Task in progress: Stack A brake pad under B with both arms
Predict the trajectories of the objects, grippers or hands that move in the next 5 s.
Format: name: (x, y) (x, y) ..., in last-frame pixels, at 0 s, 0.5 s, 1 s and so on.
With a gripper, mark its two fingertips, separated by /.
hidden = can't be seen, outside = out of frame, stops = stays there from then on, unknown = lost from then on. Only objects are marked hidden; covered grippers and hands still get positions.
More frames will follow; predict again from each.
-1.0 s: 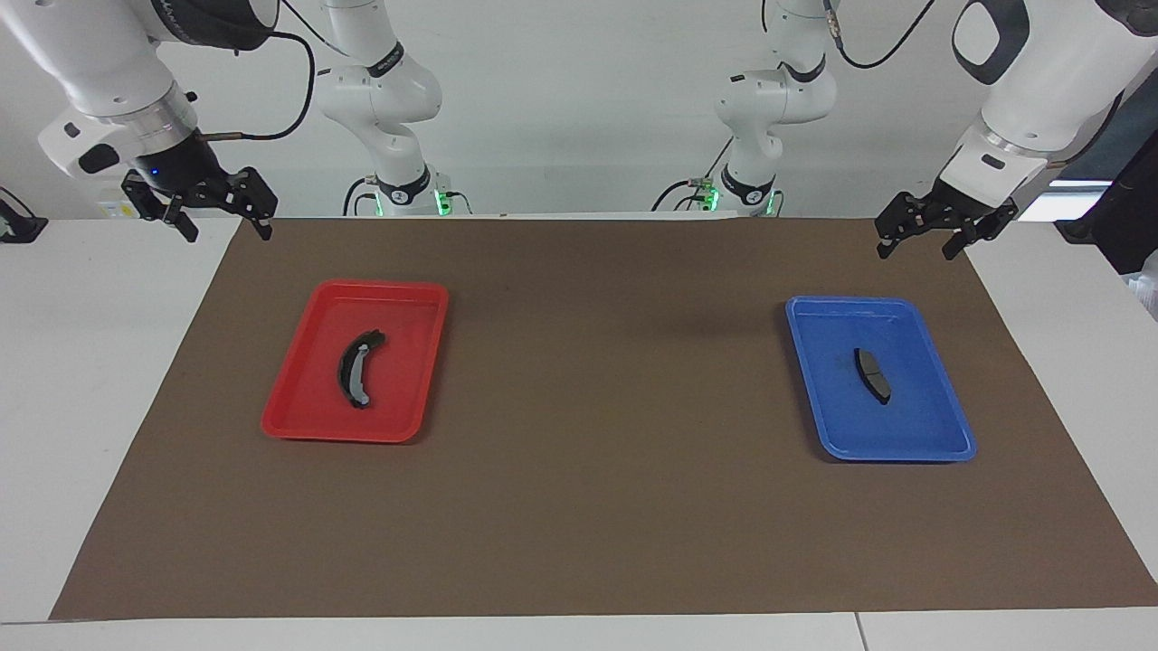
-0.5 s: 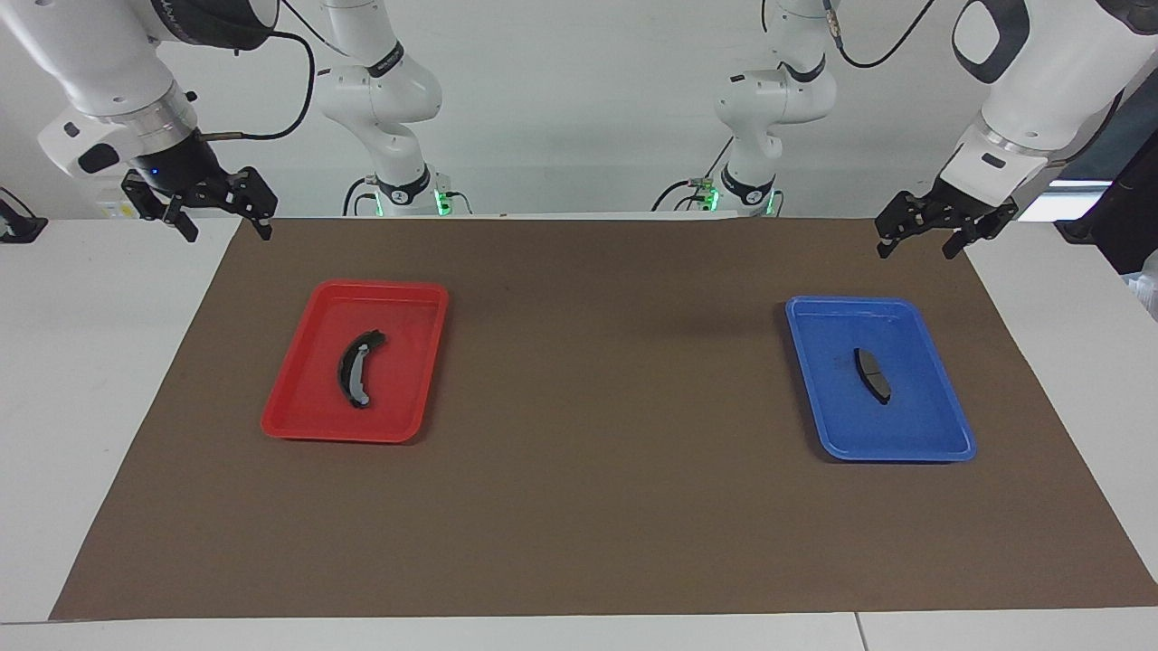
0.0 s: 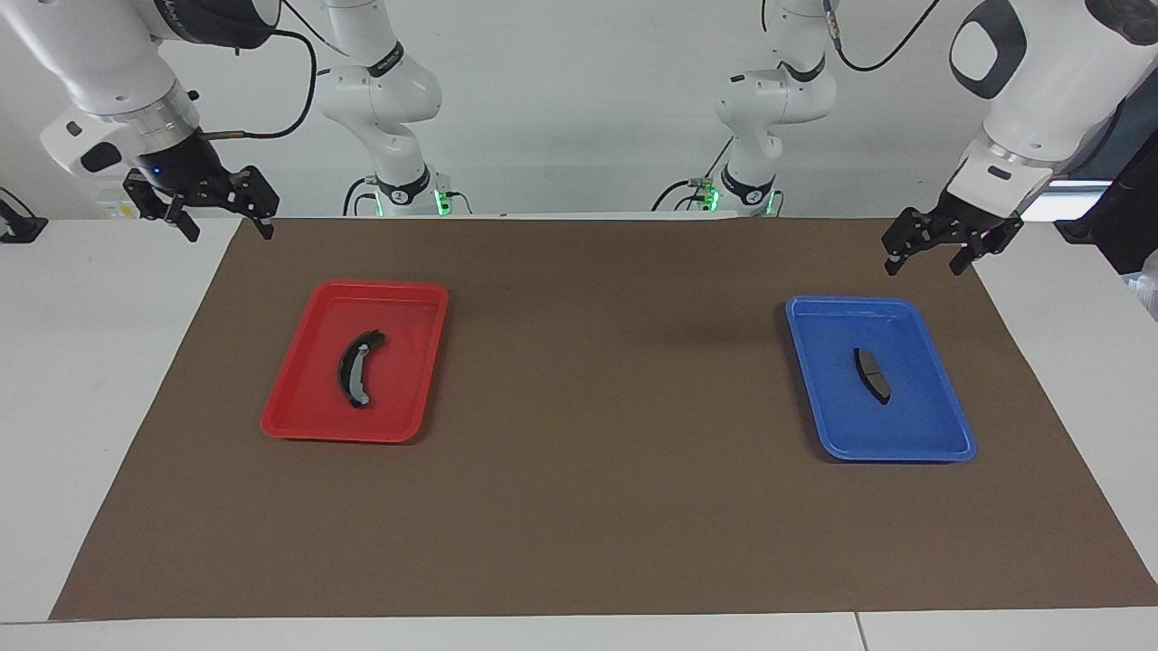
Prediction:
curved brake pad with grey stripe: (360, 369) (360, 369) (360, 369) (360, 369) (360, 369) (360, 369) (351, 367) (330, 361) (319, 357) (325, 356) (459, 347)
small dark brake pad: (872, 374) (872, 374) (872, 374) (872, 374) (872, 374) (875, 370) (759, 371) (649, 380) (626, 382) stops
robot's left gripper: (898, 271)/(958, 269) (880, 335)/(933, 333) (862, 363)/(908, 362) (858, 367)/(898, 365) (862, 370)/(883, 369) (874, 360)/(895, 360) (726, 356)/(747, 357) (628, 369)/(648, 371) (606, 374)/(638, 376) (645, 387)/(694, 386) (800, 349)/(853, 345)
robot's right gripper: (197, 236)/(266, 235) (249, 293)/(311, 289) (321, 371)/(374, 366) (330, 377)/(379, 373) (330, 376)/(367, 372) (340, 374)/(362, 372) (334, 371)/(357, 369) (314, 362)/(339, 359) (303, 356)/(329, 352) (308, 356)/(334, 352) (443, 345)/(469, 342)

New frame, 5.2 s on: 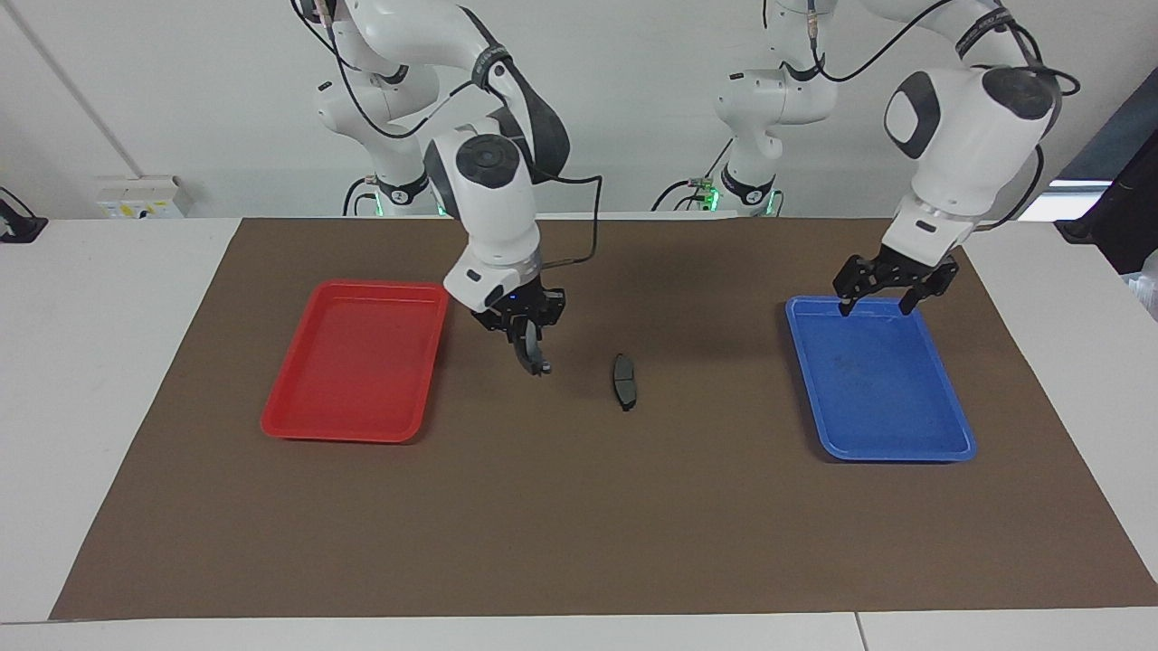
curved brake pad with grey stripe: (530, 342) (606, 362) (622, 371) stops
robot's left gripper: (853, 308)/(909, 306) (893, 245)/(953, 243) stops
robot's right gripper: (515, 340)/(540, 338) (594, 367)/(616, 366) (607, 374)/(629, 372) (603, 380)/(625, 377) (606, 381)/(627, 378) (604, 381)/(628, 378) (593, 366)/(644, 358) (426, 331)/(485, 333) (246, 257)/(308, 258) (231, 242)/(296, 246) (217, 243)/(282, 248)

